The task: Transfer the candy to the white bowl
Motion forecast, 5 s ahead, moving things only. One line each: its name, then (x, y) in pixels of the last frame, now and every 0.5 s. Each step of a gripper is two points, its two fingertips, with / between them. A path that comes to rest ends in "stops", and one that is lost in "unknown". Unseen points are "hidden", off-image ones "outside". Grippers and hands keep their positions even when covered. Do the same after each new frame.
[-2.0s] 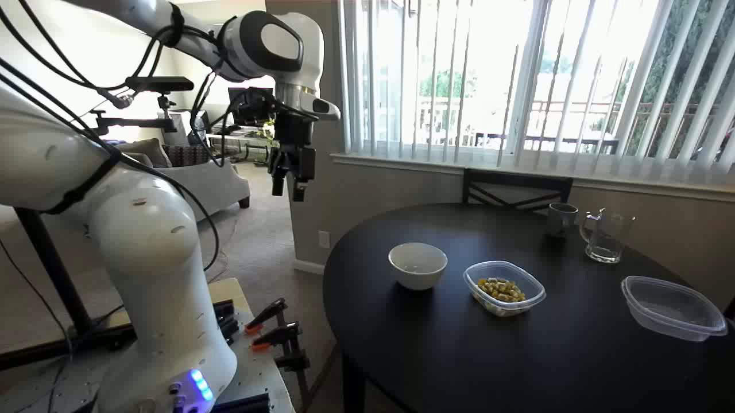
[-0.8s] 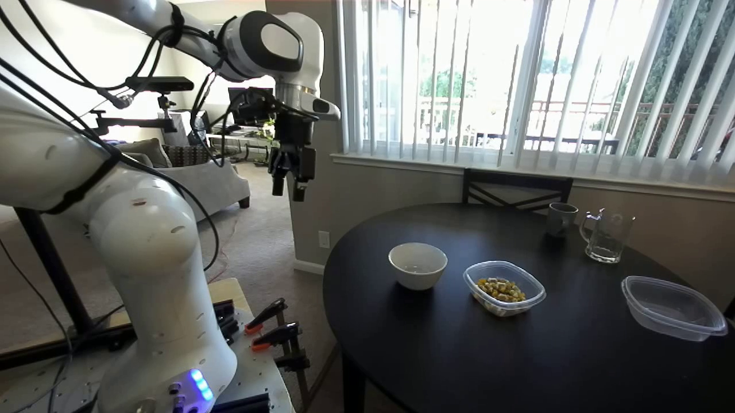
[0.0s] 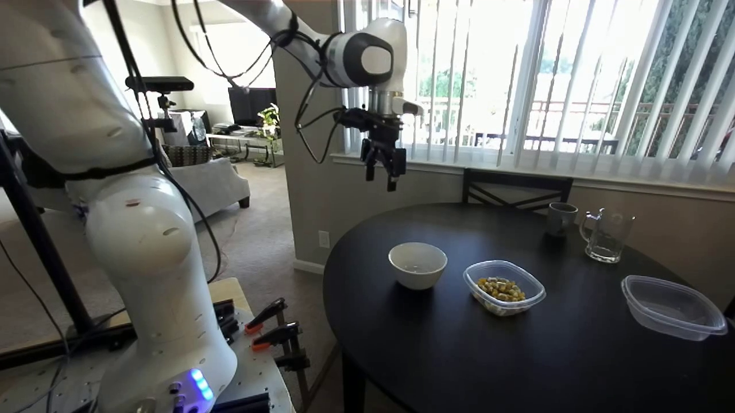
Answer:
clear plastic container: (504, 288) (504, 288) (504, 288) (504, 288) (504, 288) (504, 288) (504, 288) (504, 288) (504, 288) (508, 288) (510, 273)
gripper: (390, 191)/(371, 182) (414, 214)/(398, 202) (421, 223)/(405, 210) (435, 221)/(419, 209) (485, 235)/(466, 223) (499, 258)/(479, 247) (501, 272)/(481, 260) (497, 273)/(476, 261) (498, 279)/(482, 270) (496, 273)/(491, 270) (497, 254)/(495, 253)

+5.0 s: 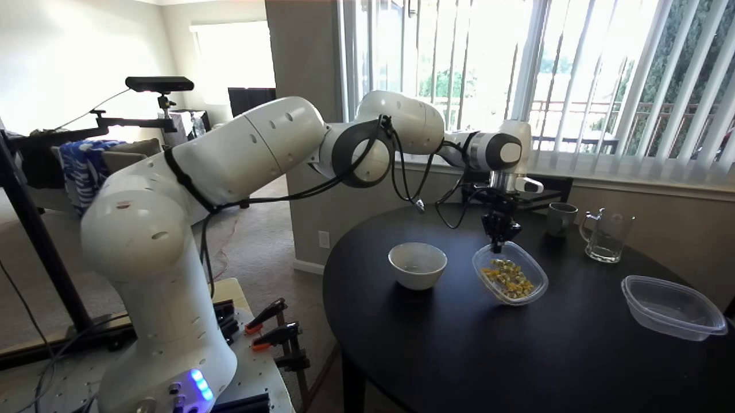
clear plastic container: (510, 273) (493, 251) (489, 244) (488, 240) (488, 249) (495, 267) (494, 278) (490, 274) (475, 262) (455, 250) (430, 240)
gold wrapped candy: (508, 279) (491, 258) (488, 250) (487, 246) (487, 256) (494, 276) (494, 289) (488, 286) (473, 275) (454, 263) (429, 253)
gripper: (497, 254)/(495, 253) (484, 235)/(483, 234) (483, 222)/(482, 221) (481, 221)/(480, 221) (479, 234)/(478, 234) (483, 258)/(482, 257) (482, 257)/(481, 256) (477, 255)/(476, 254) (459, 232)/(459, 232) (435, 222)/(434, 221) (416, 223)/(415, 222)

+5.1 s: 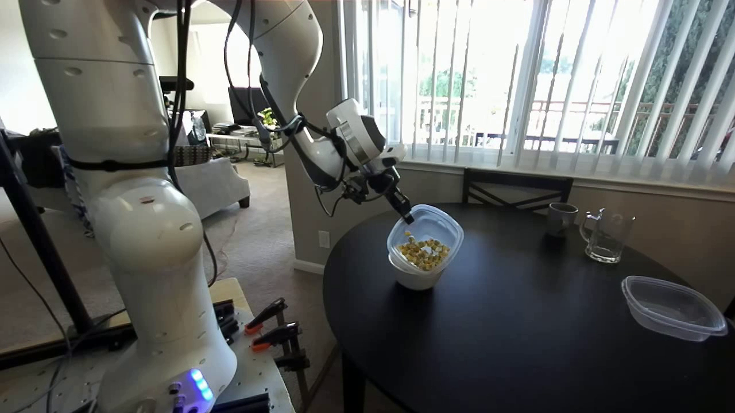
clear plastic container: (425, 240) (419, 233) (417, 225) (405, 218) (407, 209) (415, 208) (420, 211) (423, 209) (420, 219) (412, 226) (404, 231)
gold wrapped candy: (424, 252) (418, 246) (416, 237) (402, 231) (405, 222) (413, 221) (417, 225) (419, 222) (415, 232) (406, 240) (399, 245)
gripper: (412, 223)/(411, 222) (401, 217)/(399, 216) (408, 207)/(406, 205) (391, 204)/(389, 203) (385, 189)/(383, 187) (407, 198)/(405, 197) (405, 193)/(404, 192) (412, 185)/(411, 183) (402, 204)/(400, 202) (393, 209)/(392, 207) (387, 211)/(385, 209)

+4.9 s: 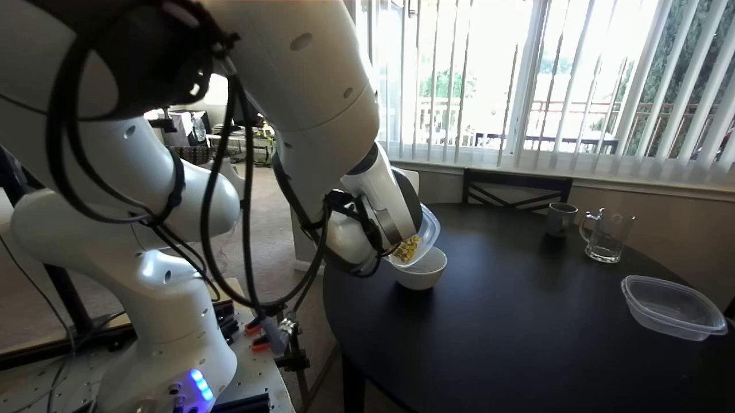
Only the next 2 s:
clear plastic container: (404, 232) (406, 226) (416, 219) (418, 218) (427, 215)
gold wrapped candy: (399, 245) hidden (418, 263) (418, 270) hidden
gripper: (388, 211)/(386, 209) (390, 208)/(388, 206) (399, 202)/(398, 200) (400, 200)/(398, 198) (409, 199)/(407, 197)

